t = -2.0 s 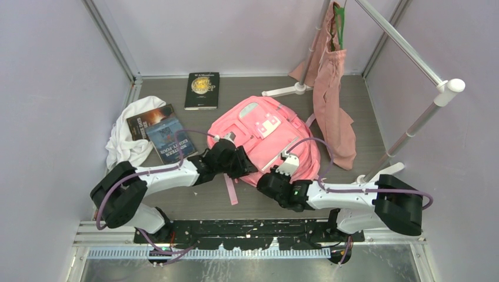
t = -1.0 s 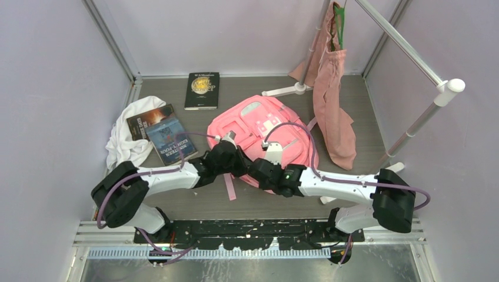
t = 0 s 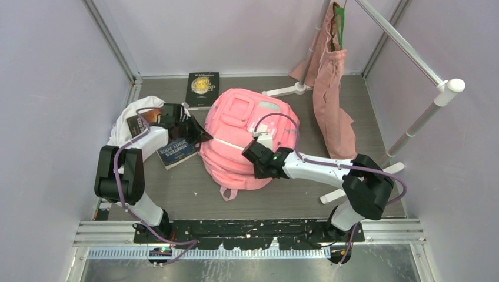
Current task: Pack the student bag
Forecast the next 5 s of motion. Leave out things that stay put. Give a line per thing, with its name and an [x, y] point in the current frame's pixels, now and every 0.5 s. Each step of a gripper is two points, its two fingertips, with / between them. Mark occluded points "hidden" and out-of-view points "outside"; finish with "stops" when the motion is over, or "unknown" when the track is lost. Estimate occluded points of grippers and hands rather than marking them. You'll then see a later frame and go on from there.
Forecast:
pink backpack: [249, 139] [249, 140] [250, 140] [256, 139] [255, 138] [250, 139] [248, 139] [246, 139] [246, 141] [246, 143] [245, 151]
robot's left gripper: [210, 138]/[211, 138] [217, 139]/[230, 134] [224, 169]/[236, 161] [240, 158]/[241, 157] [235, 156]/[236, 155] [233, 156]/[233, 155] [210, 146]/[223, 141] [191, 161]/[203, 155] [190, 164]/[202, 158] stops
robot's right gripper: [261, 173]/[261, 173] [264, 173]/[264, 173] [262, 173]/[263, 173] [263, 173]/[264, 173] [271, 166]/[272, 166] [268, 160]/[272, 160] [252, 159]/[269, 152] [226, 171]/[239, 162] [220, 176]/[233, 165] [217, 180]/[231, 168] [220, 186]/[230, 176]

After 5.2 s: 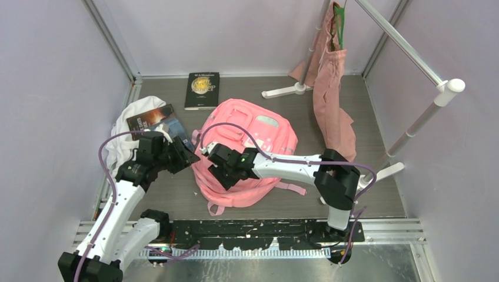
pink backpack: [244, 153] [244, 154] [244, 154] [245, 154] [247, 155] [253, 151] stops
robot's left gripper: [191, 163]/[198, 158] [191, 163]/[199, 158] [189, 164]/[196, 159] [185, 164]/[192, 158] [182, 168]/[196, 155] [191, 163]/[200, 146] [203, 153]/[210, 134] [215, 139]/[215, 138] [215, 139]/[215, 138] [215, 139]/[216, 138] [197, 131]/[203, 119]
robot's right gripper: [223, 186]/[229, 179] [218, 190]/[228, 180] [204, 187]/[215, 178] [210, 181]/[211, 181] [221, 158]/[222, 157] [230, 153]/[230, 152] [228, 156]/[228, 156] [225, 158]/[230, 154] [222, 163]/[242, 148] [239, 166]/[244, 163] [244, 151]/[245, 151]

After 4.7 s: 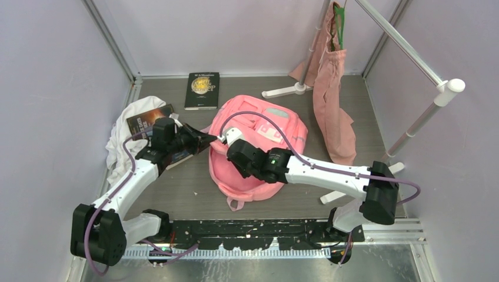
blue paperback book: [171, 141] [171, 142] [172, 143] [179, 135] [181, 128] [184, 129] [181, 139] [170, 139] stops
robot's left gripper: [215, 139]/[215, 138] [179, 135]/[189, 120] [155, 150]/[169, 135] [168, 148]/[170, 146] [169, 134]/[170, 133] [175, 109]/[176, 108] [187, 107]/[188, 106] [161, 124]/[175, 112] [151, 148]/[161, 132] [160, 170]/[165, 151] [154, 170]/[158, 151]
robot's right gripper: [241, 163]/[242, 163] [247, 148]/[248, 147] [248, 147]/[249, 147] [250, 148]/[250, 148] [243, 167]/[257, 156] [234, 138]/[252, 132] [234, 119]/[249, 121] [235, 129]/[250, 130] [236, 131]/[251, 132] stops

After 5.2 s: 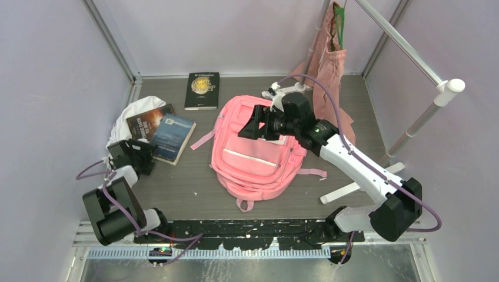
blue paperback book: [170, 139] [175, 130] [177, 115] [190, 111] [199, 116] [203, 120] [205, 122] [207, 123] [206, 123] [214, 112] [243, 120]
robot's left gripper: [153, 163]/[156, 146] [159, 149]/[159, 148] [155, 127]/[155, 126] [163, 112]/[163, 110] [172, 118]/[172, 117] [175, 119]/[175, 118] [177, 121]/[177, 120] [179, 121]/[179, 120] [178, 125]/[179, 120] [170, 125]/[176, 109] [183, 134]/[184, 121]
robot's right gripper: [239, 134]/[254, 135] [241, 135]/[256, 136] [240, 134]/[255, 135] [222, 157]/[240, 145] [237, 160]/[256, 143] [229, 152]/[243, 136] [220, 145]/[230, 130] [216, 134]/[225, 118] [217, 131]/[219, 128] [231, 128]/[235, 125] [236, 128]/[239, 130]

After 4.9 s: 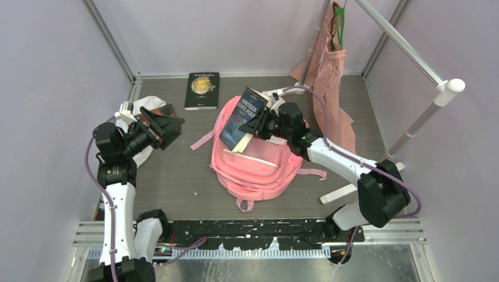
blue paperback book: [245, 120] [235, 121] [234, 122] [234, 120] [235, 120] [234, 125] [233, 143] [232, 145] [225, 131] [222, 136] [216, 147]
robot's left gripper: [181, 131]/[183, 119] [201, 156]/[202, 141] [205, 153]/[201, 136] [211, 140]/[205, 124] [214, 129]/[212, 126] [214, 130]/[213, 128] [209, 141]/[210, 139] [209, 138]/[211, 136] [204, 124]/[206, 123] [202, 128]/[204, 126] [197, 137]/[199, 135]
robot's right gripper: [240, 128]/[242, 129] [231, 128]/[233, 130] [230, 128]/[232, 130] [230, 127]/[232, 130] [231, 126]/[233, 128] [232, 129]/[241, 136] [249, 141]/[263, 143] [251, 137]/[264, 137] [243, 151]/[256, 146] [239, 161]/[251, 152] [239, 166]/[251, 156]

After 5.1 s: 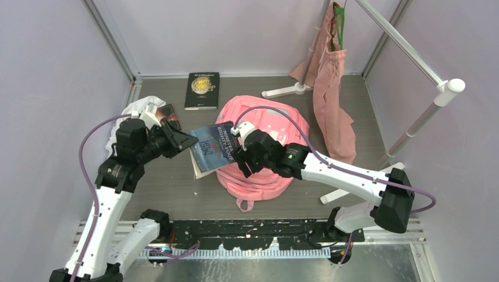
pink backpack: [258, 148] [258, 148] [258, 148] [255, 144] [248, 139] [250, 143] [250, 143] [250, 143] [251, 143] [252, 144] [254, 146]
blue paperback book: [215, 149] [189, 158] [181, 160] [180, 160] [175, 159] [182, 162] [182, 163] [182, 164] [184, 165] [194, 162] [211, 157]
robot's left gripper: [195, 140]/[197, 139] [170, 150]/[173, 148] [163, 150]/[167, 148] [164, 150]/[167, 148] [159, 149]/[162, 147] [164, 152]/[167, 151] [164, 154]/[167, 152] [164, 154]/[167, 153] [164, 154]/[168, 153] [168, 154]/[171, 152] [192, 149]/[193, 147]
robot's right gripper: [240, 167]/[252, 156] [240, 187]/[250, 174] [242, 181]/[244, 180] [224, 170]/[224, 169] [214, 163]/[214, 163] [211, 173]/[220, 170] [210, 167]/[215, 165] [210, 168]/[217, 166] [214, 169]/[214, 169] [221, 154]/[221, 153] [230, 139]/[231, 138]

